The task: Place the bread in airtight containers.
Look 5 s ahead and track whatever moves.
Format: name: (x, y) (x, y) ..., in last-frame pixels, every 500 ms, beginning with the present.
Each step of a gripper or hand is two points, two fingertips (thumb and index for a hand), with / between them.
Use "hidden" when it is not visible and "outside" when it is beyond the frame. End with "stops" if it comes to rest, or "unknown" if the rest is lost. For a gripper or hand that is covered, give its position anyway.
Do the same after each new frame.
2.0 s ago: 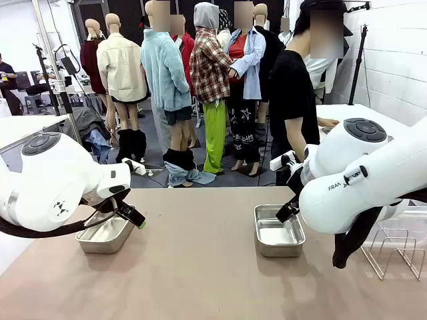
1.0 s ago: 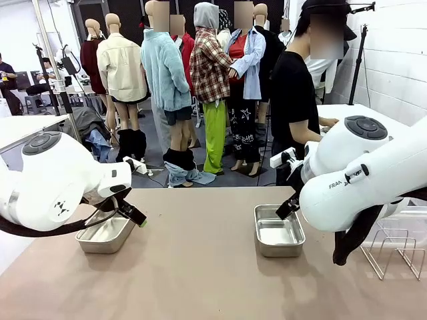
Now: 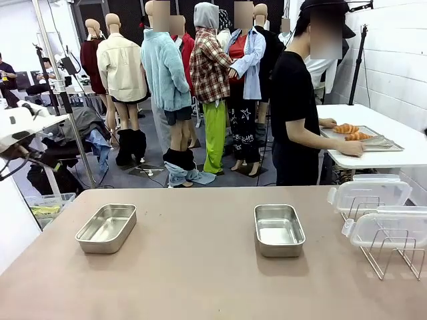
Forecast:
perforated metal tray: (360, 138) (353, 133) (341, 133) (331, 134) (305, 137) (259, 147) (238, 155) (232, 163) (225, 167) (219, 170) (218, 171)
golden croissant: (358, 137) (349, 131) (338, 131) (324, 131) (294, 134) (245, 144) (225, 152) (220, 159) (212, 163) (205, 167) (204, 168)
golden croissant: (346, 129) (341, 123) (339, 124) (335, 125) (313, 130) (276, 140) (259, 153) (258, 159) (252, 162) (246, 165) (246, 165)
metal tongs: (372, 143) (362, 138) (343, 138) (321, 137) (283, 140) (228, 147) (198, 153) (191, 159) (183, 163) (175, 166) (174, 167)
hand on the left: (364, 145)/(362, 154) (350, 140)/(347, 148) (329, 139)/(325, 146) (305, 137)/(301, 143) (269, 138)/(264, 144) (215, 141)/(209, 146) (197, 145)/(190, 148) (189, 152)/(182, 155) (180, 157)/(173, 159) (171, 162)/(164, 164) (170, 163)/(163, 165)
hand on the right: (331, 126)/(337, 124) (327, 120)/(334, 119) (329, 120)/(336, 119) (330, 121)/(337, 120) (314, 126)/(322, 127) (288, 139)/(294, 139) (278, 151)/(286, 155) (280, 159)/(288, 161) (273, 161)/(282, 163) (267, 164)/(276, 165) (266, 164)/(276, 165)
robot's left gripper: (56, 169)/(29, 159) (58, 179)/(32, 169) (55, 176)/(29, 167) stops

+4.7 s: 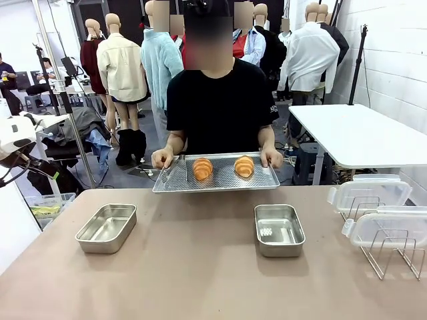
perforated metal tray: (216, 172) (220, 170) (223, 168) (231, 164) (235, 162) stops
golden croissant: (202, 169) (205, 167) (209, 165) (216, 161) (220, 158) stops
golden croissant: (244, 167) (247, 165) (250, 163) (256, 160) (260, 158) stops
metal tongs: (172, 168) (176, 166) (179, 165) (188, 160) (192, 157) stops
hand on the left: (167, 164)/(161, 166) (171, 162)/(165, 164) (175, 160)/(169, 161) (182, 155)/(176, 157) (187, 153)/(180, 154) stops
hand on the right: (265, 165)/(274, 166) (267, 163)/(276, 164) (270, 161)/(279, 163) (276, 159)/(284, 160) (280, 157)/(288, 159) (282, 156)/(289, 158) (283, 155)/(291, 158) (284, 155)/(292, 158) outside outside outside
robot's left gripper: (55, 177)/(29, 167) (55, 177)/(29, 167) (65, 165)/(40, 155) (80, 147)/(55, 131) (80, 182)/(55, 169) (83, 188)/(58, 178) (96, 209)/(72, 201) (106, 211)/(81, 207) (106, 222)/(81, 219) (106, 223)/(82, 220) (102, 224)/(88, 222)
robot's right gripper: outside outside outside (386, 104)/(352, 114) (360, 160)/(327, 163) (356, 166)/(322, 168) (334, 190)/(303, 192) (309, 212)/(281, 214) (305, 224)/(278, 226) (303, 227)/(276, 228) (298, 227)/(281, 228)

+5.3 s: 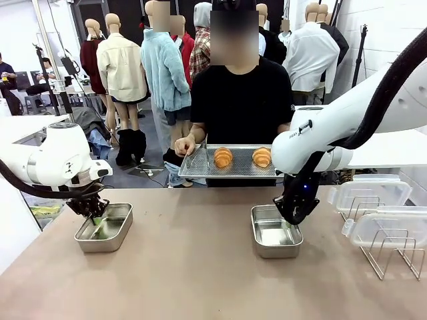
rectangular steel container: (104, 227) (101, 228) (101, 228) (101, 228) (101, 217) (98, 187) (105, 179) stops
rectangular steel container: (276, 231) (277, 233) (278, 233) (278, 233) (281, 218) (297, 182) (301, 181) stops
perforated metal tray: (237, 161) (236, 161) (234, 161) (234, 161) (233, 160) (234, 160) (235, 162) (235, 166) (235, 169) stops
golden croissant: (223, 157) (222, 157) (220, 157) (220, 157) (219, 156) (220, 156) (221, 159) (221, 163) (221, 166) (220, 167) (201, 155)
metal tongs: (195, 155) (194, 155) (193, 155) (192, 155) (191, 154) (192, 153) (196, 153) (204, 154) (213, 154) (216, 153) (197, 144)
hand on the left: (189, 152)/(182, 153) (188, 151)/(181, 153) (186, 152)/(180, 153) (186, 152)/(180, 153) (185, 150)/(179, 152) (189, 148)/(181, 151) (202, 144)/(190, 148) (210, 144)/(197, 149) (217, 144)/(205, 150) (219, 143)/(208, 150) (203, 136)/(191, 142)
robot's left gripper: (98, 224)/(91, 223) (95, 222)/(94, 222) (95, 222)/(94, 222) (95, 222)/(94, 222) (96, 214)/(95, 214) (91, 183)/(90, 183) (98, 179)/(97, 179) stops
robot's right gripper: (295, 227)/(287, 227) (292, 228)/(291, 228) (292, 227)/(291, 227) (292, 227)/(291, 227) (294, 215)/(292, 215) (315, 176)/(313, 176) stops

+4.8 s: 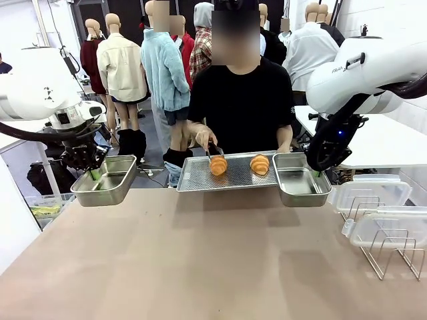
rectangular steel container: (104, 181) (104, 181) (104, 181) (104, 181) (104, 181) (104, 181) (104, 181) (104, 181) (107, 189) (115, 222) (122, 225)
perforated metal tray: (234, 171) (234, 173) (237, 172) (236, 171) (231, 169) (223, 170) (218, 171) (219, 170) (228, 169) stops
golden croissant: (218, 165) (175, 141) (116, 155) (114, 171) (111, 181) (111, 181) (111, 181) (111, 181) (113, 190) (120, 222) (127, 225)
golden croissant: (260, 165) (259, 166) (261, 165) (260, 164) (256, 163) (248, 164) (242, 165) (243, 165) (252, 165) stops
metal tongs: (213, 151) (174, 133) (127, 138) (124, 145) (178, 137) (188, 150) (196, 161) (198, 160) (207, 157) (211, 156) (211, 156)
hand on the left: (216, 142)/(206, 149) (183, 128)/(167, 131) (141, 136)/(124, 130) (141, 137)/(121, 136) (183, 131)/(170, 136) (192, 143)/(181, 150) (200, 153)/(189, 161) (203, 151)/(191, 160) (213, 149)/(201, 157) (216, 148)/(204, 157) (216, 148)/(204, 157)
hand on the right: (280, 156)/(288, 159) (279, 157)/(287, 159) (279, 155)/(287, 158) (278, 155)/(286, 157) (275, 156)/(282, 159) (269, 160)/(275, 163) (264, 163)/(270, 165) (265, 163)/(271, 165) (274, 159)/(282, 162) stops
robot's left gripper: (98, 179)/(97, 179) (98, 179)/(97, 179) (98, 179)/(97, 179) (98, 179)/(97, 179) (98, 179)/(97, 179) (98, 179)/(97, 179) (98, 179)/(97, 179) (98, 179)/(97, 179) (100, 189)/(99, 189) (107, 221)/(106, 221) (117, 222)/(117, 222)

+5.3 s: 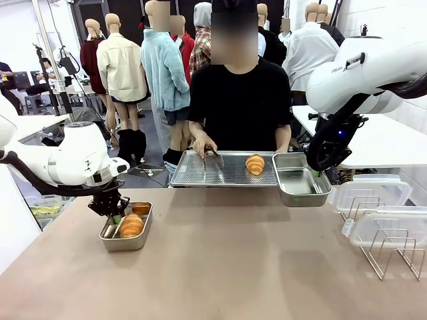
golden croissant: (255, 165) (254, 164) (254, 164) (254, 163) (254, 163) (254, 163) (255, 163) (256, 160) (261, 149) (266, 138) (275, 136)
metal tongs: (211, 156) (211, 156) (211, 156) (211, 155) (211, 155) (211, 155) (211, 155) (214, 153) (225, 143) (236, 134) (250, 131)
hand on the left: (216, 148)/(204, 157) (216, 149)/(203, 157) (216, 148)/(203, 157) (216, 148)/(203, 157) (216, 148)/(203, 157) (216, 148)/(204, 157) (217, 148)/(204, 157) (218, 145)/(207, 154) (225, 137)/(218, 147) (232, 129)/(228, 139) (242, 125)/(241, 137)
robot's left gripper: (118, 223)/(117, 223) (117, 223)/(114, 223) (121, 216)/(106, 216) (100, 183)/(74, 185) (55, 175)/(25, 175) stops

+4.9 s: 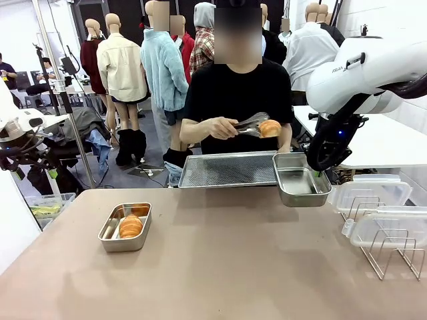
rectangular steel container: (302, 180) (302, 180) (302, 180) (302, 180) (302, 180) (302, 180) (302, 180) (289, 203) (282, 220) (281, 223) (280, 225)
perforated metal tray: (236, 169) (241, 169) (237, 169) (229, 169) (225, 170) (222, 170) (227, 170) stops
golden croissant: (270, 129) (295, 165) (293, 181) (293, 182) (293, 182) (293, 182) (293, 182) (281, 205) (273, 222) (273, 224) (272, 225)
metal tongs: (245, 127) (271, 148) (244, 136) (217, 156) (213, 156) (208, 155) (218, 155) (222, 156) (223, 157) (226, 159) (229, 163)
hand on the left: (238, 122)/(237, 133) (260, 136)/(256, 151) (237, 129)/(232, 142) (217, 148)/(209, 157) (214, 148)/(205, 158) (210, 149)/(201, 158) (218, 148)/(209, 158) (221, 149)/(212, 158) (222, 149)/(213, 159) (223, 151)/(214, 160) (224, 154)/(216, 163)
hand on the right: (280, 155)/(288, 158) (282, 154)/(290, 157) (280, 155)/(288, 157) (275, 158)/(282, 160) (272, 160)/(278, 162) (268, 163)/(274, 164) (274, 159)/(282, 162) (279, 163)/(286, 166) (280, 164)/(286, 167) (278, 163)/(285, 166) (276, 162)/(282, 165)
robot's right gripper: (318, 176)/(316, 176) (318, 176)/(316, 176) (318, 176)/(316, 176) (318, 176)/(316, 176) (318, 176)/(316, 176) (318, 176)/(316, 176) (318, 176)/(316, 176) (307, 197)/(306, 197) (298, 219)/(296, 219) (300, 218)/(293, 217) (309, 215)/(288, 213)

